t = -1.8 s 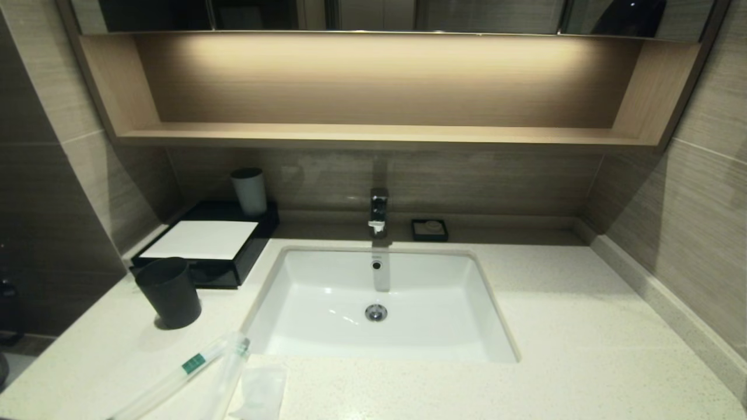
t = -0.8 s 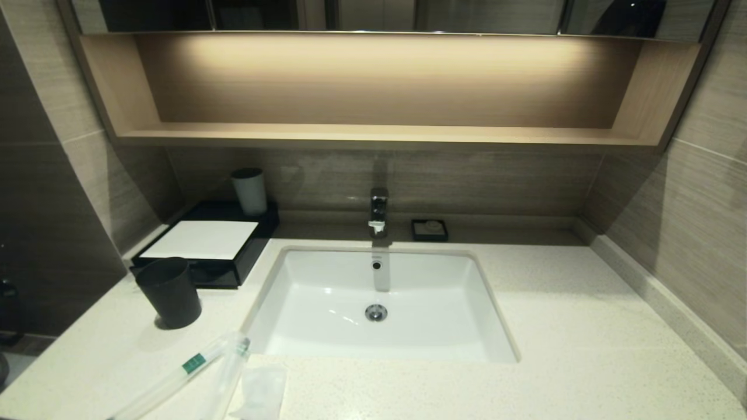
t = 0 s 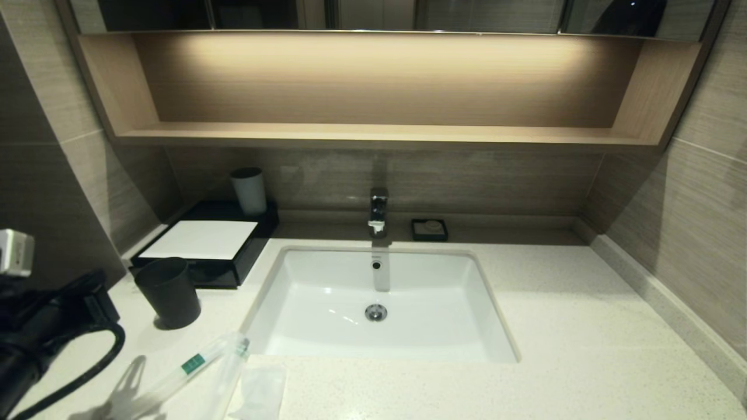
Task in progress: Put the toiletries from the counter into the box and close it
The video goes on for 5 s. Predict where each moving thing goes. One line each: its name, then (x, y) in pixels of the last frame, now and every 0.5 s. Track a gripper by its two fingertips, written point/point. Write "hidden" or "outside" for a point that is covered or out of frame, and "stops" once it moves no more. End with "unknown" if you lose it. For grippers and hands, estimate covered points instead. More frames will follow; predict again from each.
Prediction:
black cup: (169, 293) (169, 293) (169, 293) (169, 293) (169, 293) (169, 293) (167, 287) (167, 286) (173, 285) (162, 271) (124, 234)
robot's left gripper: (100, 281)/(103, 280) (115, 298)/(116, 298) (138, 316)/(139, 316) (138, 317)/(140, 317) (124, 317)/(156, 316) (123, 314)/(174, 315) (130, 293)/(184, 294) (144, 291)/(197, 295) (157, 289)/(189, 292) (156, 286)/(186, 288) (97, 240)/(135, 241)

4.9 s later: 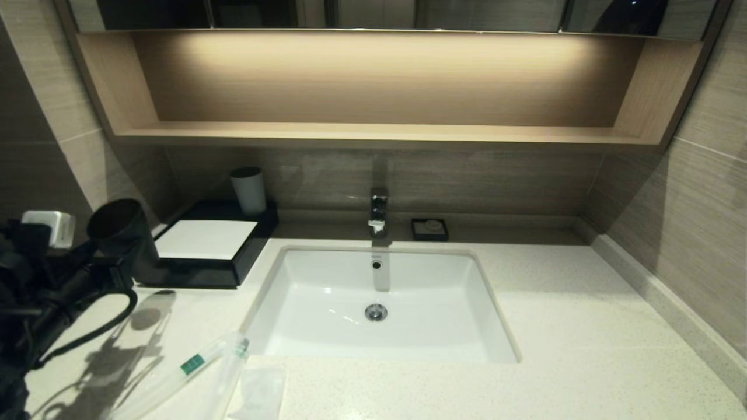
black cup: (124, 237) (129, 218) (135, 200) (151, 190) (172, 191) (178, 196) (178, 199) (180, 199) (197, 197) (199, 201) (193, 203)
robot's left gripper: (106, 247)/(142, 248) (81, 213)/(119, 212) (107, 202)/(140, 201) (138, 194)/(167, 194) (158, 194)/(185, 195) (165, 200)/(190, 200) (164, 203)/(189, 202) (165, 200)/(190, 200) (183, 201)/(207, 200) (181, 200)/(215, 200) (165, 195)/(208, 194)

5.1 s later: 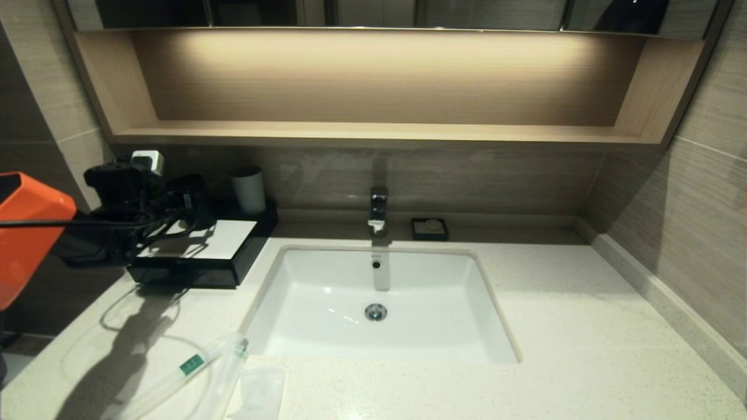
robot's left gripper: (162, 194)/(206, 193) (156, 187)/(205, 188) (160, 192)/(208, 194) (170, 202)/(182, 203) (178, 213)/(179, 213) (179, 211)/(180, 211) (181, 211)/(182, 211) (183, 209)/(185, 209) stops

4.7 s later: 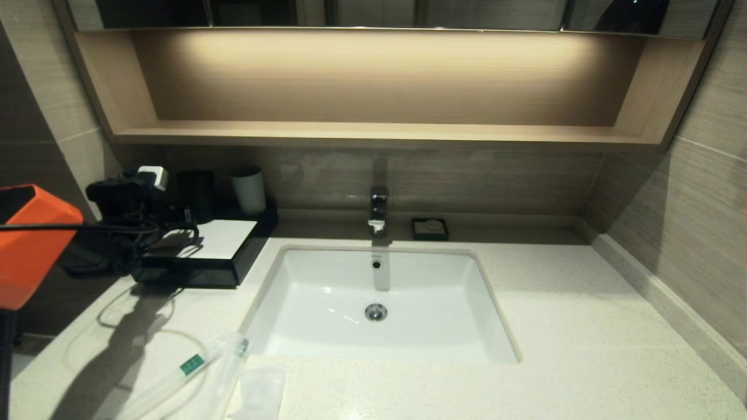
robot's left gripper: (187, 207)/(188, 207) (183, 205)/(185, 205) (170, 205)/(171, 205) (163, 214)/(164, 214) (134, 217)/(136, 217) (112, 225)/(114, 225) (81, 225)/(84, 225) (81, 241)/(83, 241) (70, 256)/(72, 256) (82, 274)/(84, 274) (115, 257)/(117, 257)

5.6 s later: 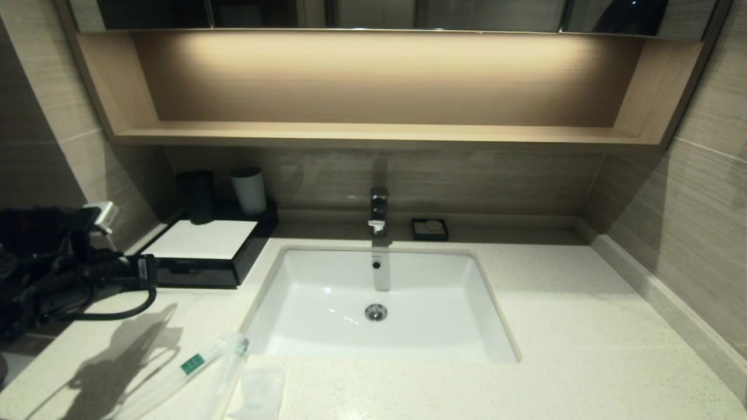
black box drawer: (196, 253) (196, 253) (196, 253) (196, 253) (196, 253) (196, 253) (196, 253) (190, 261) (178, 279) (168, 292) (166, 295)
robot's left gripper: (156, 268)/(157, 268) (166, 262)/(167, 262) (172, 263)/(173, 263) (178, 265)/(179, 265) (179, 270)/(180, 270) (178, 271)/(179, 271) (181, 274)/(182, 274) (181, 275)/(182, 275) (177, 298)/(178, 298) (161, 328)/(162, 328) (142, 285)/(143, 285)

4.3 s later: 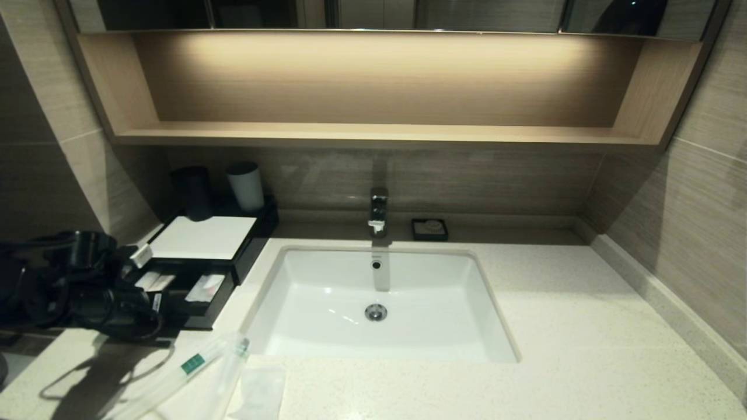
robot's left gripper: (166, 321)/(167, 321) (153, 302)/(154, 302) (137, 253)/(138, 253) (140, 221)/(141, 221) (157, 218)/(158, 218) (176, 221)/(178, 221) (184, 216)/(185, 215) (189, 211)/(190, 211) (191, 210)/(192, 210) (191, 201)/(192, 201) (192, 200)/(193, 200)

